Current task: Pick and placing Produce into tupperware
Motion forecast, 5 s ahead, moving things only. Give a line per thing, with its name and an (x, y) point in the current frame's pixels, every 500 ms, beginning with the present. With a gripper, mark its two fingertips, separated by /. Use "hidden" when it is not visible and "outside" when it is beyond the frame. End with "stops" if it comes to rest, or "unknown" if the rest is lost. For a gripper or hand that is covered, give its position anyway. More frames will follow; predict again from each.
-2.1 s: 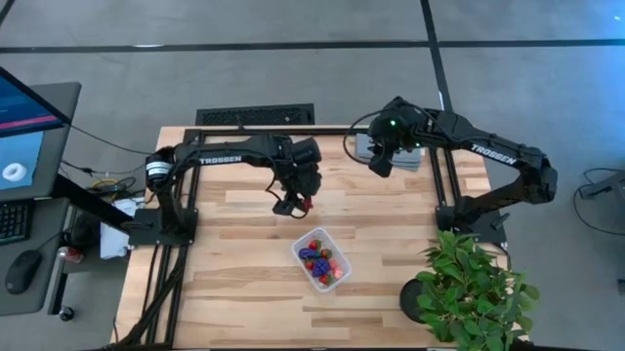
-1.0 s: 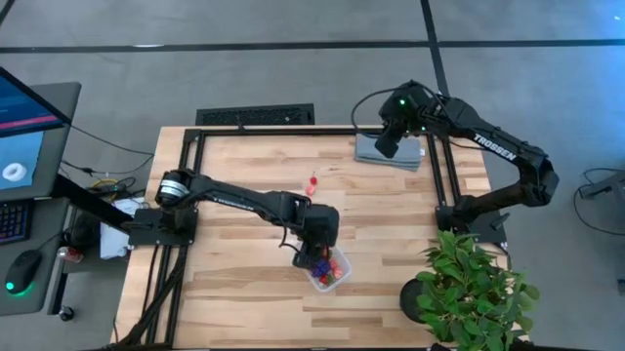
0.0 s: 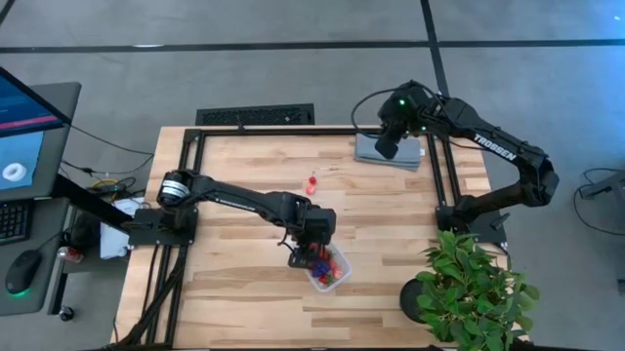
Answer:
robot's left gripper: (314, 239)/(311, 254) (285, 197)/(284, 212) (264, 174)/(268, 188) (281, 177)/(284, 189) (293, 182)/(295, 193) (295, 177)/(297, 189) (301, 181)/(303, 192) (307, 184)/(309, 196) stops
robot's right gripper: (378, 132)/(381, 126) (362, 146)/(363, 138) (339, 167)/(340, 160) (331, 168)/(332, 161) (350, 145)/(353, 139) (372, 149)/(376, 143) (374, 156)/(378, 151) stops

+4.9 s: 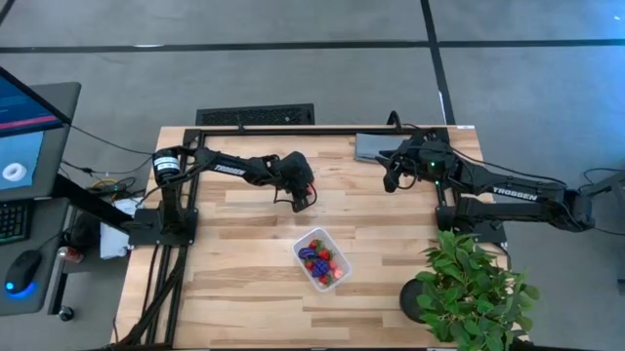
pink strawberry: (311, 190) (310, 191) hidden hidden (302, 222) (310, 235) (316, 245) (315, 253) (306, 256) stops
robot's left gripper: (309, 188)/(311, 193) (309, 192)/(310, 195) (307, 189)/(307, 193) (301, 203)/(299, 206) (302, 224)/(300, 228) (315, 240)/(313, 244) (317, 247)/(316, 251) (319, 243)/(317, 251) (310, 194)/(311, 203) (300, 179)/(304, 185) (302, 172)/(308, 177)

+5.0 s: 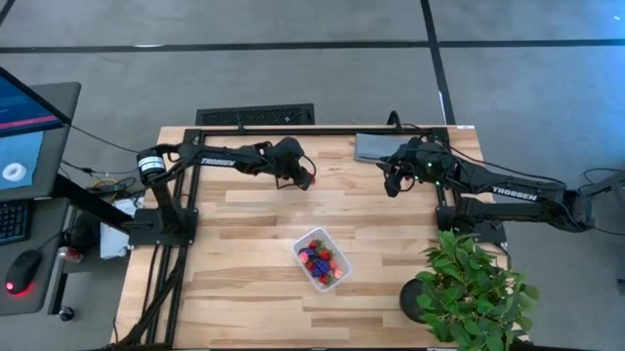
robot's left gripper: (302, 172)/(308, 177) (301, 176)/(309, 181) (306, 179)/(315, 184) (310, 177)/(320, 182) (312, 178)/(321, 184) (311, 177)/(320, 184) (311, 176)/(319, 183) (311, 176)/(317, 181) (312, 178)/(315, 182) (313, 182)/(316, 186) (318, 182)/(320, 186)
robot's right gripper: (376, 164)/(380, 158) (376, 165)/(379, 159) (374, 170)/(377, 164) stops

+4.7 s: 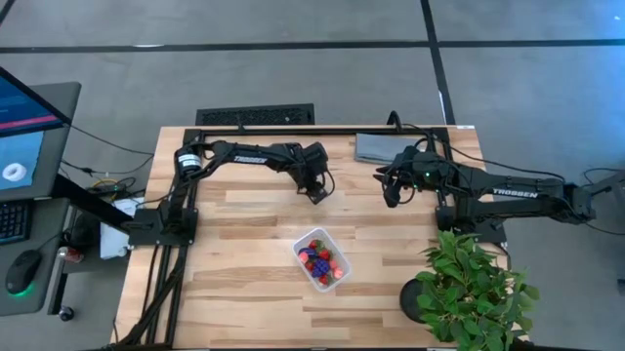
red cherry: hidden hidden (312, 196) (316, 218) (317, 238) (320, 247) stops
robot's left gripper: (316, 188)/(318, 192) (318, 179)/(319, 184) (313, 196)/(311, 202) (320, 217)/(318, 223) (320, 235)/(320, 241) (320, 246)/(319, 252) (318, 244)/(318, 254) (306, 234)/(307, 244) (316, 206)/(316, 219) (303, 155)/(304, 169) (276, 139)/(279, 152)
robot's right gripper: (373, 175)/(376, 169) (374, 174)/(377, 168) (374, 172)/(378, 166) (375, 172)/(378, 166) (377, 176)/(380, 169) (377, 179)/(380, 172) (377, 180)/(380, 173) (377, 179)/(380, 173) (377, 179)/(380, 173) (369, 172)/(372, 166) (373, 164)/(375, 157)

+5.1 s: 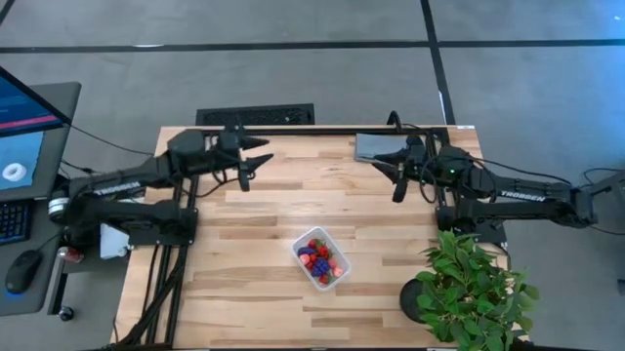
robot's left gripper: (270, 141)/(274, 154) (253, 154)/(257, 163) (246, 164)/(249, 173) (240, 169)/(243, 179) (226, 168)/(229, 178) (226, 166)/(229, 177) (226, 167)/(229, 177) (227, 169)/(230, 179) (233, 173)/(236, 184) (236, 178)/(240, 188) (240, 186)/(243, 196)
robot's right gripper: (373, 163)/(375, 155) (371, 158)/(373, 151) (372, 157)/(374, 150) (378, 159)/(379, 151) (415, 162)/(416, 154) (416, 167)/(416, 160) (408, 174)/(409, 167) (402, 189)/(403, 181) (394, 209)/(394, 202) stops

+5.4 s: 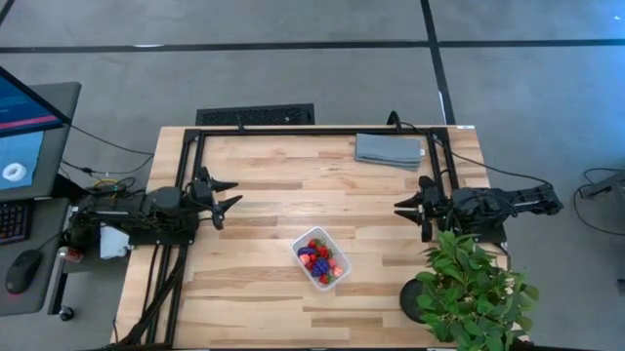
robot's left gripper: (240, 185)/(243, 196) (240, 185)/(243, 197) (242, 191)/(244, 203) (245, 196)/(246, 209) (241, 199)/(241, 213) (244, 206)/(242, 219) stops
robot's right gripper: (395, 212)/(395, 205) (394, 210)/(394, 202) (395, 212)/(395, 204) (395, 212)/(395, 204) (395, 212)/(395, 205) (394, 212)/(395, 204) (394, 212)/(395, 204) (395, 210)/(395, 202) (395, 208)/(395, 201) (398, 200)/(398, 192) (392, 216)/(392, 208)

